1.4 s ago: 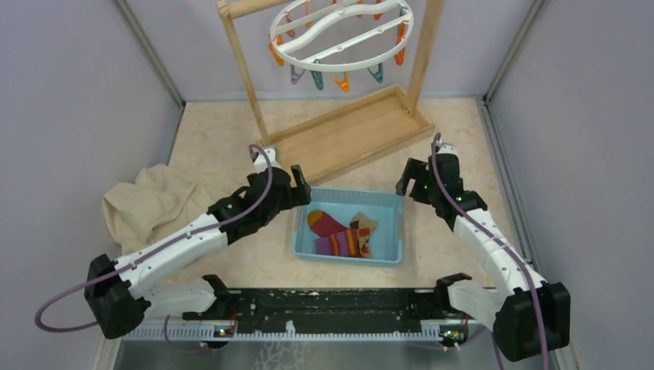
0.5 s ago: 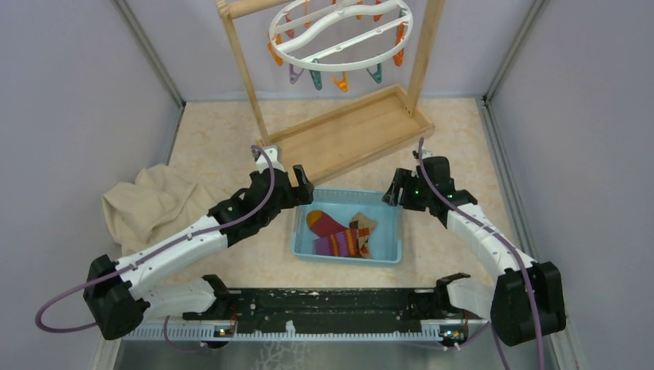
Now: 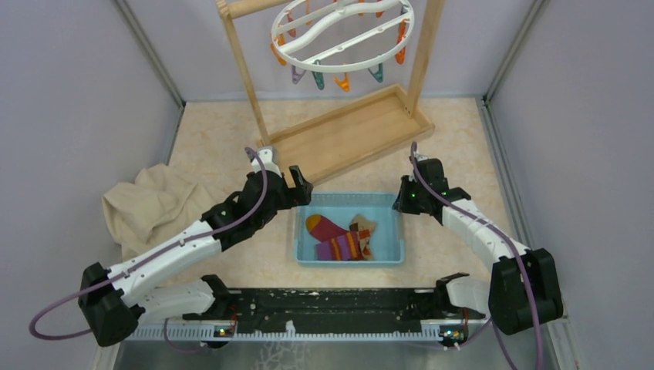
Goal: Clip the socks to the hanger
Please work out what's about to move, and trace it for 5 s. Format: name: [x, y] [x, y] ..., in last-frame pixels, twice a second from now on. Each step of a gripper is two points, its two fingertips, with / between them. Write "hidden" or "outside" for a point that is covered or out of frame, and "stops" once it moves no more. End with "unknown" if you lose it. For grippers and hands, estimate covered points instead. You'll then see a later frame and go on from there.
light blue plastic basket: [349, 229] [375, 213] [400, 197] [417, 191] [415, 195] [415, 195] [415, 195] [415, 195] [420, 195] [447, 191] [447, 191]
purple, red and orange striped sock: [335, 239] [359, 219] [383, 199] [399, 190] [399, 191] [399, 191] [399, 191] [399, 191] [404, 190] [430, 187] [430, 187]
tan argyle sock: [363, 236] [386, 224] [408, 212] [422, 207] [418, 210] [418, 210] [418, 210] [418, 210] [418, 210] hidden hidden
robot's right gripper: [394, 207]/[397, 207] [414, 195]/[417, 196] [450, 191]/[453, 193] [466, 210]/[467, 213] [467, 204]/[476, 219] [432, 182]/[446, 192] [389, 193]/[408, 193] [376, 191]/[394, 189] [381, 199]/[398, 197] [402, 188]/[420, 190] [395, 185]/[412, 186]

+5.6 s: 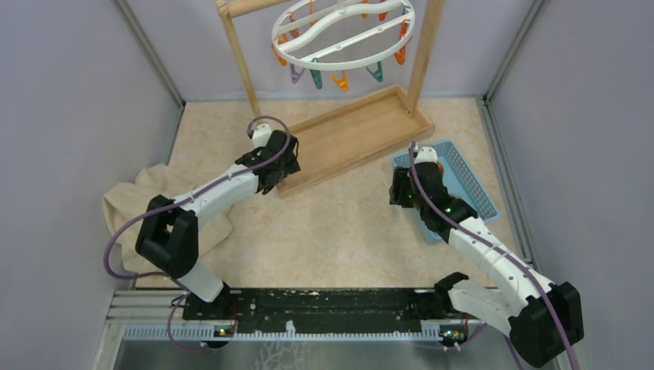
wooden stand with tray base: [328, 90] [327, 90] [317, 94] [301, 98] stops
white round clip hanger: [343, 36] [338, 36] [333, 41] [290, 48] [292, 48] [296, 48] [301, 49] [312, 48] [306, 48] [307, 48] [299, 47]
robot's left gripper: [264, 175]/[289, 165] [268, 188]/[277, 182] [260, 191]/[264, 188] [237, 213]/[254, 193] [232, 209]/[251, 188] [232, 213]/[253, 193] [234, 214]/[256, 196] [236, 216]/[258, 200] [237, 218]/[258, 201] [239, 219]/[260, 204] [240, 221]/[261, 207]
robot's right gripper: [391, 190]/[407, 190] [392, 193]/[408, 193] [390, 195]/[406, 195] [385, 197]/[401, 197] [387, 200]/[400, 201] [394, 158]/[405, 161] [395, 124]/[401, 125] [413, 131]/[420, 132] [414, 132]/[432, 135] [411, 132]/[431, 134] [403, 129]/[417, 130]

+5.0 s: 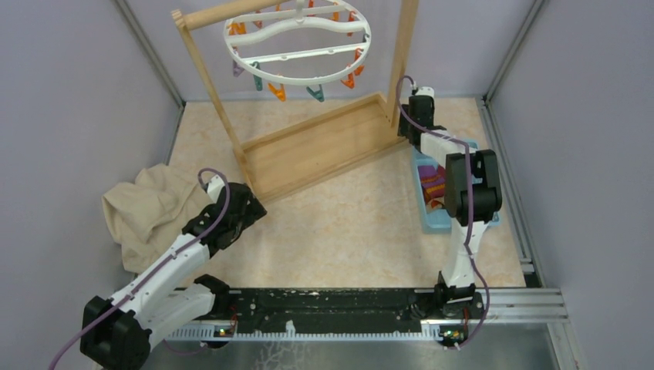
wooden stand with tray base: [301, 98] [301, 98] [294, 88] [293, 83] stops
white round clip hanger: [297, 47] [316, 48] [282, 38] [289, 41] [289, 42] [289, 42] [290, 43] [283, 43] [293, 45] [283, 43] [293, 45]
robot's left gripper: [240, 221]/[261, 207] [244, 229]/[265, 214] [247, 215]/[268, 200] [246, 208]/[266, 191] [243, 208]/[265, 191] [233, 213]/[254, 195] [232, 218]/[254, 200] [238, 219]/[260, 202] [247, 193]/[271, 182] [256, 156]/[281, 146] [249, 175]/[274, 165]
robot's right gripper: [404, 129]/[418, 130] [407, 133]/[409, 133] [398, 138]/[401, 138] [393, 153]/[396, 153] [372, 154]/[386, 152] [325, 151]/[326, 151] [322, 160]/[322, 160] [337, 167]/[337, 167] [346, 182]/[347, 181] [354, 179]/[369, 173] [356, 192]/[371, 185]

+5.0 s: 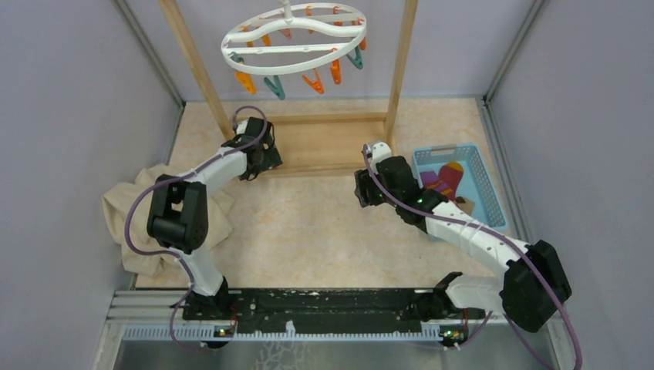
wooden stand with tray base: [293, 83] [293, 86] [291, 91] [291, 101] [292, 106] stops
white round clip hanger: [294, 45] [290, 46] [292, 53] [285, 64] [293, 69] [298, 69] [289, 69] stops
robot's left gripper: [249, 175]/[274, 165] [256, 182]/[276, 166] [265, 200]/[277, 177] [269, 215]/[284, 192] [275, 203]/[299, 189] [269, 180]/[296, 173] [263, 170]/[290, 164] [259, 171]/[286, 165] stops
robot's right gripper: [356, 191]/[371, 185] [356, 194]/[371, 187] [356, 195]/[371, 188] [359, 189]/[374, 184] [362, 173]/[372, 170] [332, 160]/[340, 150] [316, 134]/[323, 118] [307, 132]/[314, 116] [309, 125]/[317, 109] [319, 120]/[328, 104] [314, 121]/[322, 105]

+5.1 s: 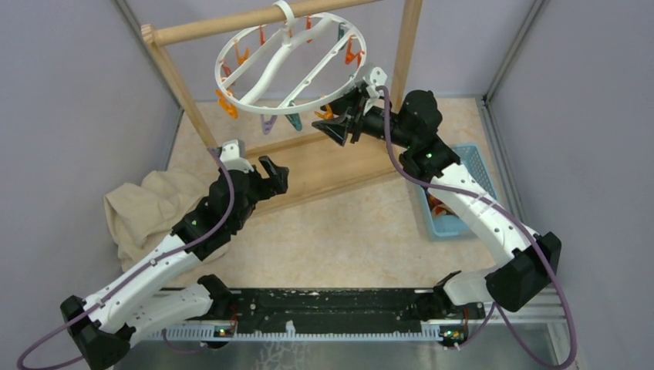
robot's left gripper: [260, 174]/[286, 168] [260, 174]/[286, 169] [277, 145]/[298, 142] [279, 136]/[299, 135] [290, 130]/[305, 126] [302, 124]/[316, 120] [316, 156]/[327, 153] [299, 120]/[314, 117] [291, 121]/[309, 116] [304, 117]/[321, 113] [310, 112]/[317, 110]
robot's right gripper: [312, 122]/[320, 107] [313, 117]/[316, 110] [318, 120]/[321, 113] [316, 123]/[318, 118] [309, 127]/[311, 122] stops

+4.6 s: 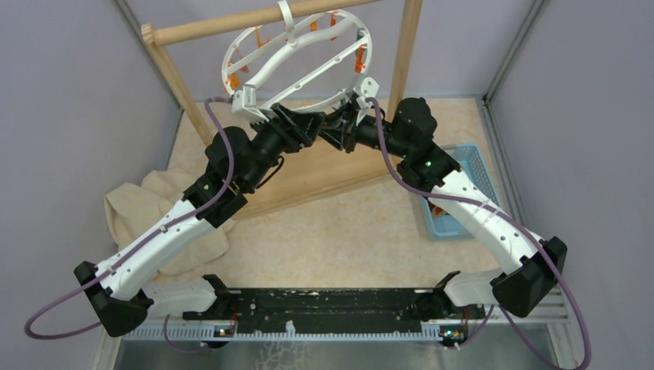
purple, red and orange striped sock: [442, 184] [442, 184] [442, 184] [442, 184] [442, 184] [440, 184] [438, 180] [433, 170] [431, 174] [430, 183] [434, 190]
robot's left gripper: [306, 117]/[323, 113] [313, 111]/[315, 110] [313, 109]/[313, 109] [314, 115]/[314, 115] [312, 118]/[312, 118] [309, 120]/[309, 120] [305, 121]/[305, 121] stops
robot's right gripper: [310, 127]/[312, 122] [310, 127]/[312, 122] [309, 139]/[319, 121] [394, 138]/[415, 135] [442, 172]/[455, 183] [442, 186]/[452, 198] [445, 190]/[445, 191] [448, 153]/[448, 154] [430, 153]/[431, 154] [442, 179]/[442, 180] [449, 188]/[458, 194]

